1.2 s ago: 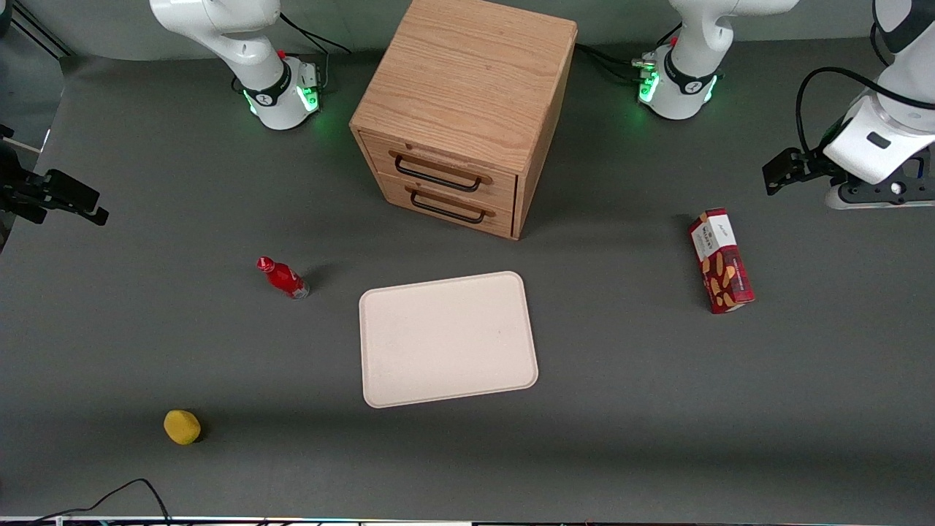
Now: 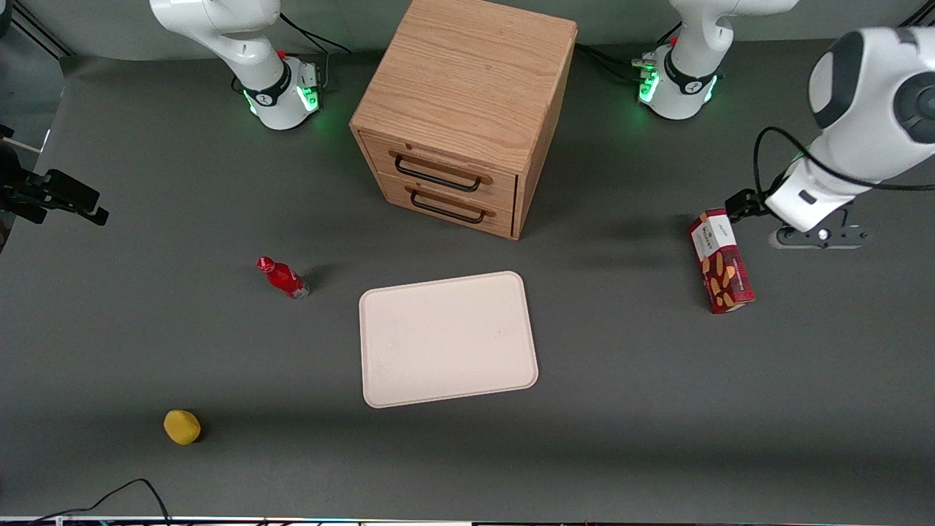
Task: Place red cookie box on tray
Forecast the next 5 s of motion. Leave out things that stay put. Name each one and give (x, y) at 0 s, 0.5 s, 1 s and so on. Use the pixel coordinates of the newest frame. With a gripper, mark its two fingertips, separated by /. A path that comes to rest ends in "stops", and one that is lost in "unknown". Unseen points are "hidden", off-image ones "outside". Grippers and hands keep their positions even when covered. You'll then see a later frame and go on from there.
red cookie box: (722, 262) (722, 262) (722, 262) (722, 262) (722, 262) (724, 260) (732, 253) (739, 230) (654, 213) (555, 255) (519, 287)
right gripper: (765, 231)/(806, 229) (732, 249)/(769, 246) (713, 262)/(750, 258) (703, 271)/(741, 264) (705, 272)/(741, 264) (709, 270)/(743, 264) (720, 263)/(752, 258) (732, 245)/(763, 239) (651, 231)/(680, 222) (552, 274)/(575, 262) (514, 303)/(535, 292)

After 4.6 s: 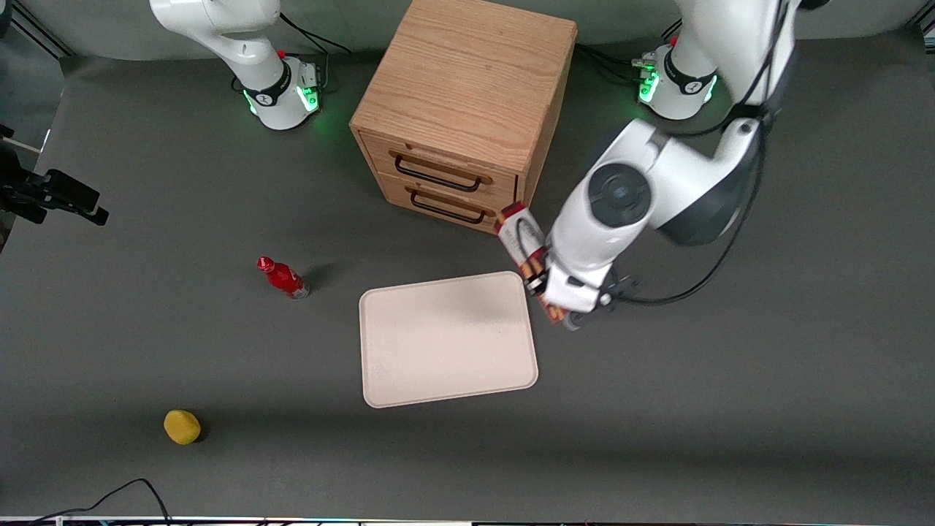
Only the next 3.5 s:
red cookie box: (536, 264) (515, 292) (495, 317) stops
right gripper: (533, 283)/(555, 272) (510, 307)/(530, 297) (488, 329)/(507, 320) (487, 330)/(506, 321) (482, 332)/(510, 320) (503, 319)/(537, 308) (595, 286)/(631, 280) (733, 244)/(773, 243)

